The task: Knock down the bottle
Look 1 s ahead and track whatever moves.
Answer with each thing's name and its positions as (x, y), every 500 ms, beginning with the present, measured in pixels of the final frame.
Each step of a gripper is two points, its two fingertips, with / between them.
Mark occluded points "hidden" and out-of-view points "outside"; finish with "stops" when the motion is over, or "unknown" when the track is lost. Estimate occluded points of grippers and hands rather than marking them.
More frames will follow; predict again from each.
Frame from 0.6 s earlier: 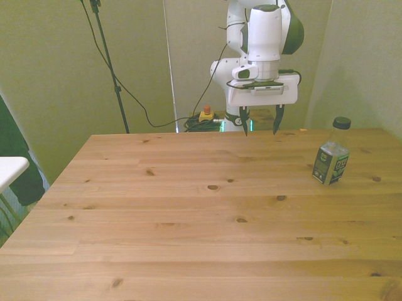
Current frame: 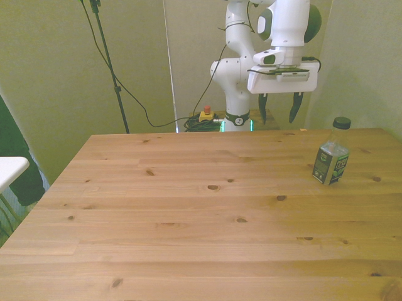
robot gripper: (264, 124)/(291, 122) (286, 119)/(303, 119) (311, 124)/(317, 124)

